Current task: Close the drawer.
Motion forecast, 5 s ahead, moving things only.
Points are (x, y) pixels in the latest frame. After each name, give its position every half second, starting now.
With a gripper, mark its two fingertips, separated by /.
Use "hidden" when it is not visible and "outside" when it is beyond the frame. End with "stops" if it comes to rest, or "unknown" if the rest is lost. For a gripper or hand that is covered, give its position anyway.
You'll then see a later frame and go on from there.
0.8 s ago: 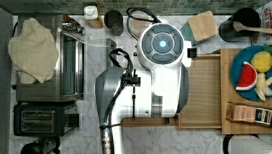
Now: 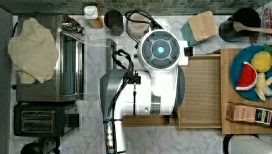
wooden drawer with black handle: (200, 91) (200, 91) (200, 91) (200, 91) (200, 91) (200, 91) (202, 91) (207, 91) (224, 91) (239, 91) (240, 91)
gripper: (153, 61)/(149, 58) (151, 73)/(148, 71) (151, 81)/(148, 80) (152, 77)/(148, 76) (154, 85)/(151, 84) (159, 90)/(156, 90) (164, 91)/(161, 91) (169, 91)/(166, 91) (184, 85)/(181, 85) (205, 87)/(202, 87) (207, 87)/(204, 87)

